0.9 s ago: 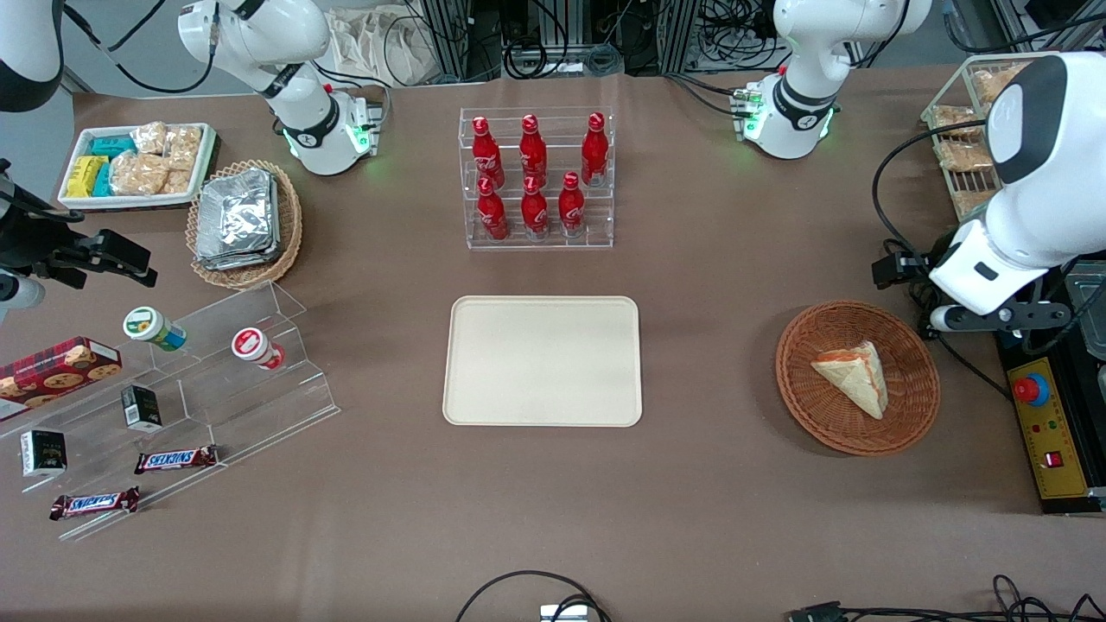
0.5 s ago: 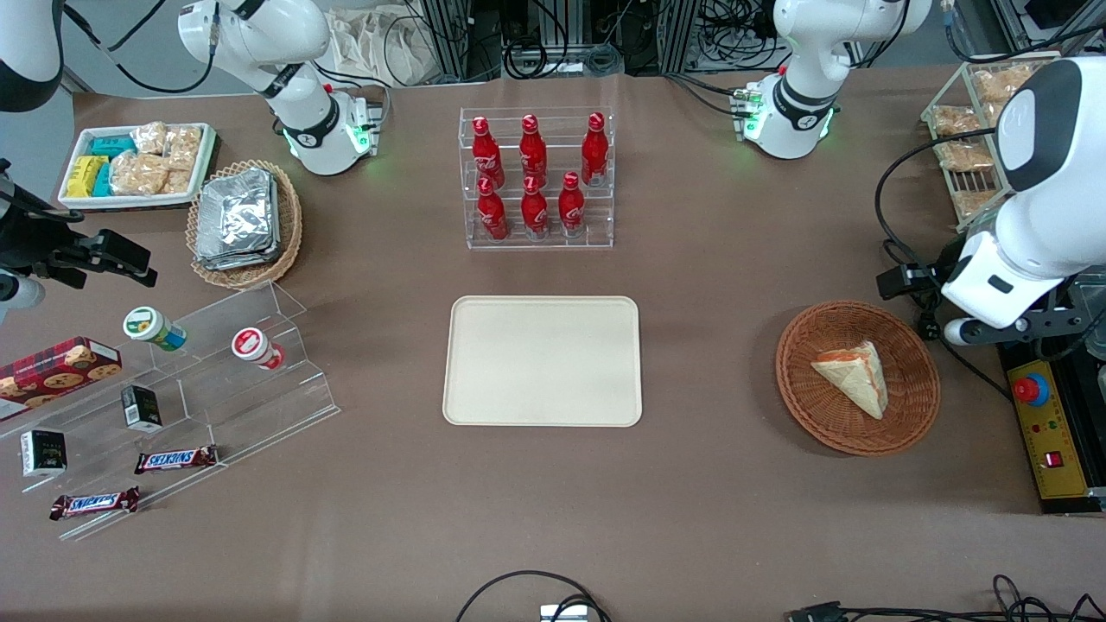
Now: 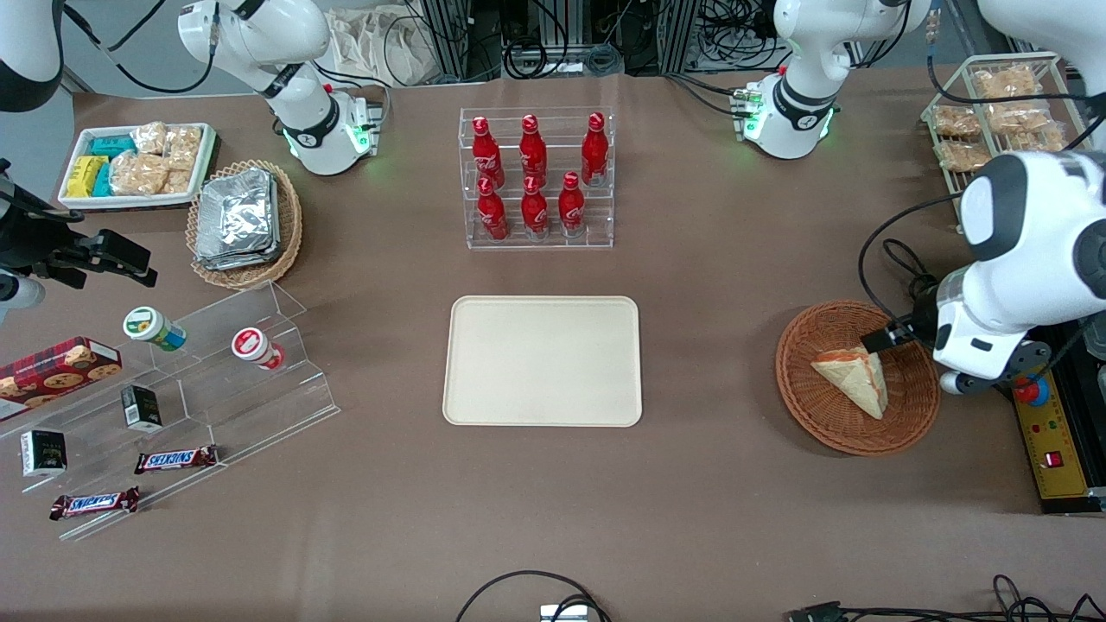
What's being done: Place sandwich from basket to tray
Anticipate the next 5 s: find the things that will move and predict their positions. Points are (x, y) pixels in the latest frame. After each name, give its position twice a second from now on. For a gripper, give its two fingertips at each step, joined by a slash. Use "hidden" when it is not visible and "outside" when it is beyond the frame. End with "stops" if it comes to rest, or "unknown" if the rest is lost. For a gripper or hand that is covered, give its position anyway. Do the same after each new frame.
triangular sandwich: (855, 377) (855, 377) (855, 377) (855, 377) (855, 377) (873, 380) (844, 367) (702, 365) hidden hidden (613, 375)
gripper: (867, 343)/(917, 320) (861, 365)/(895, 334) (860, 376)/(890, 345) (847, 377)/(876, 345) (842, 379)/(862, 356) (865, 371)/(877, 360) (845, 354)/(856, 349) (700, 331)/(712, 330) (606, 355)/(616, 354) (615, 360)/(625, 360) (605, 360)/(631, 358)

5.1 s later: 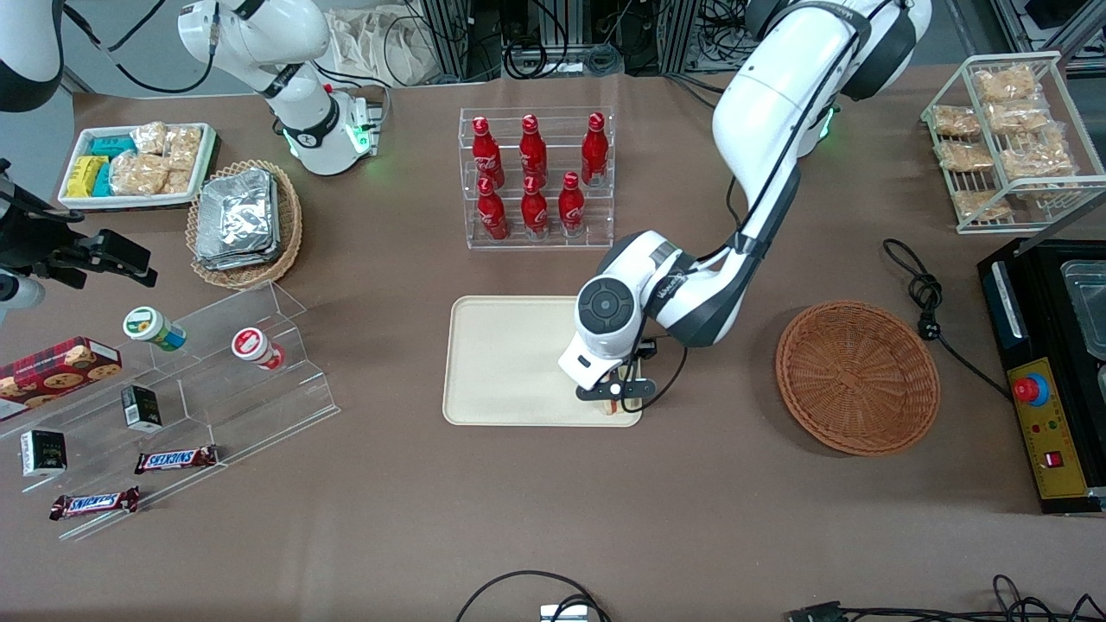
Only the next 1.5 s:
gripper: (603, 360)/(633, 358) (606, 329)/(657, 327) (720, 277)/(777, 282) (850, 297)/(913, 291)

